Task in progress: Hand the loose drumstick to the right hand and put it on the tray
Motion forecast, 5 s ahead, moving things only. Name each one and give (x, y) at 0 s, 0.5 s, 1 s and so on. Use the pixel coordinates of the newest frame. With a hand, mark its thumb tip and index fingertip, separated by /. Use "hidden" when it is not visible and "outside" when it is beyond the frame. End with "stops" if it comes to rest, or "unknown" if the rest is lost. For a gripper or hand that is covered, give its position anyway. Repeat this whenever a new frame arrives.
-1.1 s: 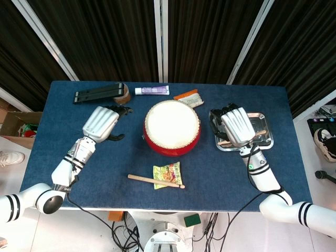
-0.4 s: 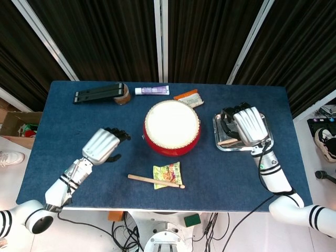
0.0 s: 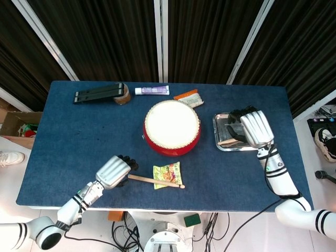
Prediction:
wooden drumstick: (156, 182) (156, 183) (156, 182) (156, 181) (137, 169) (129, 154) (138, 137) (147, 131) (151, 131) (151, 131) (153, 129)
left robot hand: (128, 178)/(137, 167) (135, 182)/(144, 173) (136, 182)/(145, 173) (136, 182)/(143, 173) (127, 173)/(131, 164) (124, 159)/(128, 151) (131, 142)/(135, 133) (141, 136)/(144, 127) (145, 136)/(148, 127) (145, 136)/(147, 127) (140, 138)/(143, 123)
right robot hand: (229, 128)/(230, 119) (233, 128)/(234, 120) (234, 127)/(235, 120) (234, 129)/(235, 121) (222, 136)/(224, 129) (202, 149)/(203, 141) (179, 150)/(177, 137) (166, 141)/(164, 125) (160, 138)/(158, 124) (156, 136)/(156, 125) (161, 133)/(162, 125)

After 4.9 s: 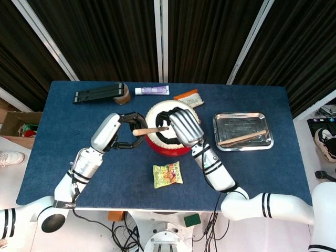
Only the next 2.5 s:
wooden drumstick: (150, 131) (164, 124) (220, 122) (247, 127) (242, 131) (235, 124)
left robot hand: (142, 137)/(145, 128) (132, 140)/(137, 107) (102, 136)/(97, 105) (90, 140)/(85, 110) (87, 146)/(83, 117) (78, 150)/(76, 120)
right robot hand: (158, 133)/(159, 125) (173, 131)/(174, 123) (228, 128)/(229, 120) (257, 132)/(256, 123) (251, 134)/(249, 124) (247, 129)/(243, 119)

